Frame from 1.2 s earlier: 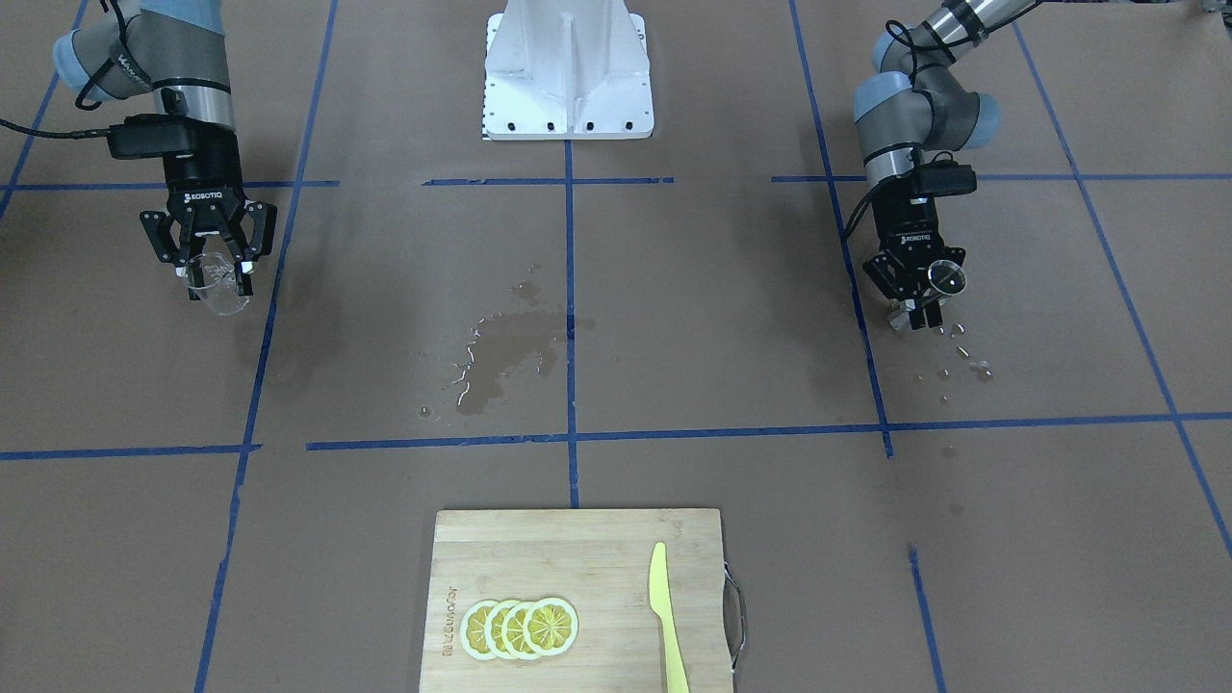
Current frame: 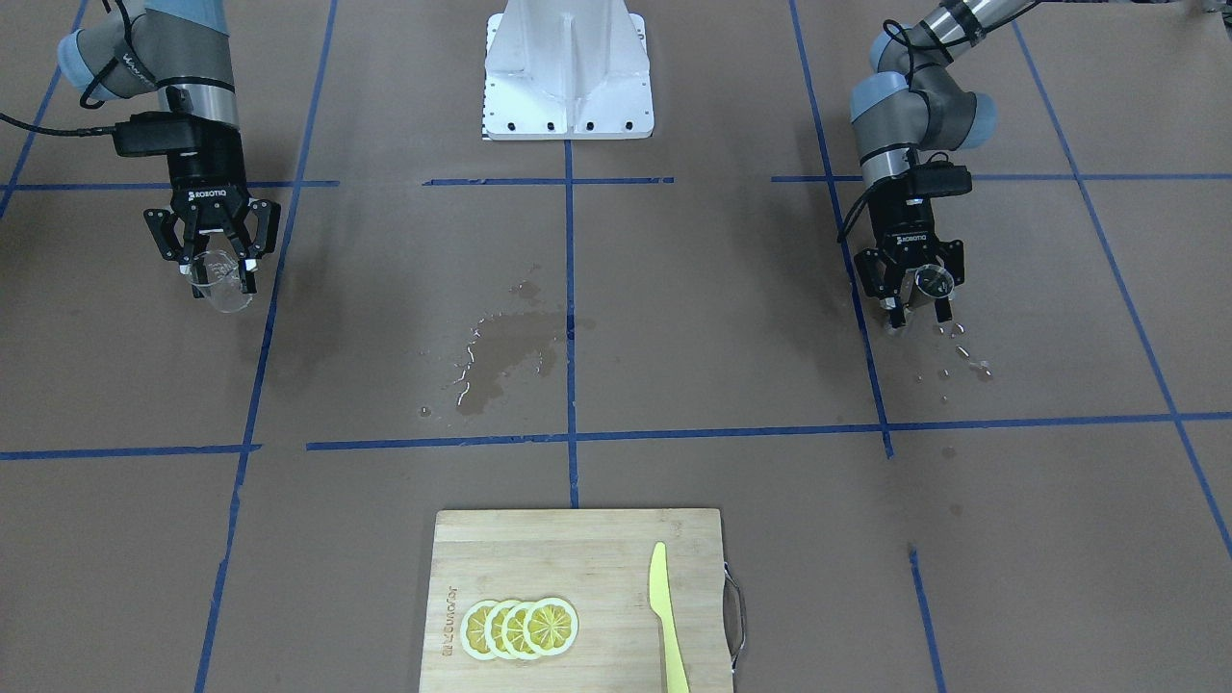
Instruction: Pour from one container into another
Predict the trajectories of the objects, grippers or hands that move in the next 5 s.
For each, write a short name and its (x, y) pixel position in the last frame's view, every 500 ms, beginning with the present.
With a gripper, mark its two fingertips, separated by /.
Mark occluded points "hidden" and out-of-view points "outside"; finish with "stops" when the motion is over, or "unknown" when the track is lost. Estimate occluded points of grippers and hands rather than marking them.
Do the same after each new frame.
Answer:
robot's left gripper: (938, 323)/(906, 327) (942, 314)/(881, 321) (931, 312)/(870, 317) (948, 295)/(886, 298) (941, 283)/(879, 284) (941, 263)/(878, 262) (940, 249)/(877, 246) (941, 231)/(878, 225) (939, 220)/(876, 213) (940, 215)/(877, 207) (935, 211)/(872, 201)
robot's right gripper: (246, 298)/(205, 302) (247, 298)/(205, 302) (251, 298)/(208, 301) (261, 298)/(219, 300) (265, 302)/(224, 304) (266, 305)/(226, 307) (273, 302)/(233, 304) (275, 301)/(234, 303) (291, 291)/(219, 296) stops

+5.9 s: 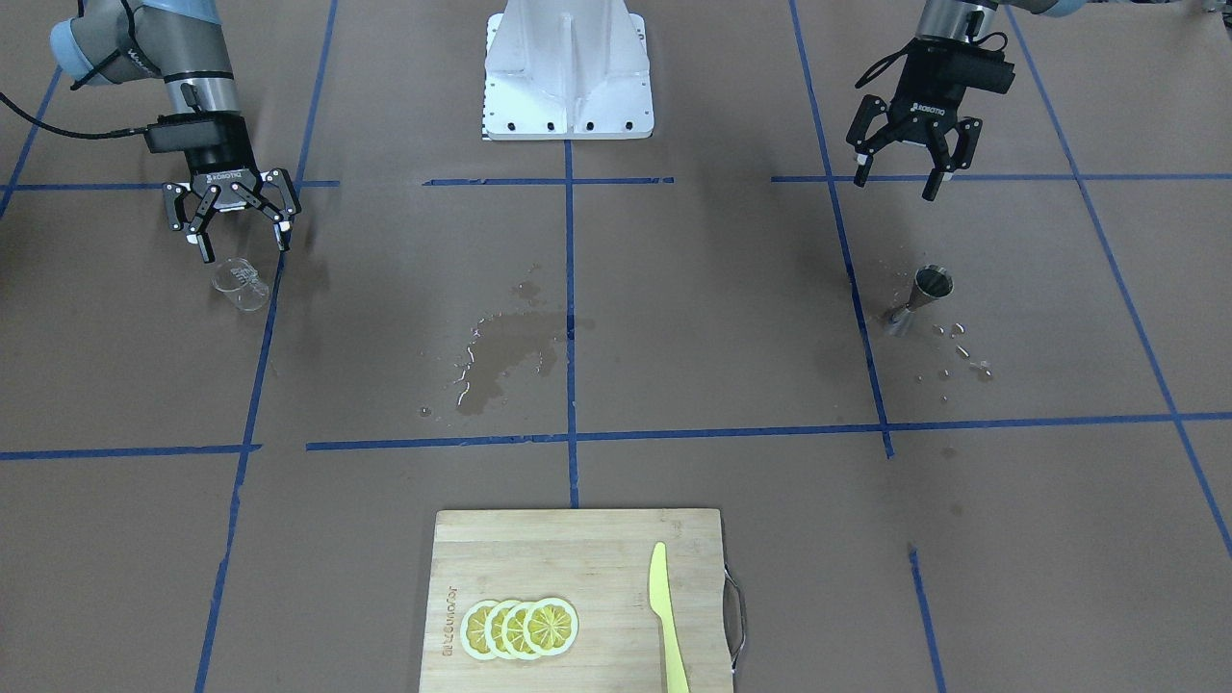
robot's left gripper: (916, 194)/(853, 179) (925, 176)/(860, 157) (979, 181)/(908, 161) (1074, 186)/(992, 163) (1182, 235)/(1087, 209) outside/(1200, 260) outside outside outside stops
robot's right gripper: (282, 240)/(214, 251) (276, 180)/(210, 196) (257, 146)/(189, 160) (206, 165)/(131, 178) (132, 189)/(43, 203) (16, 222)/outside outside outside outside outside outside

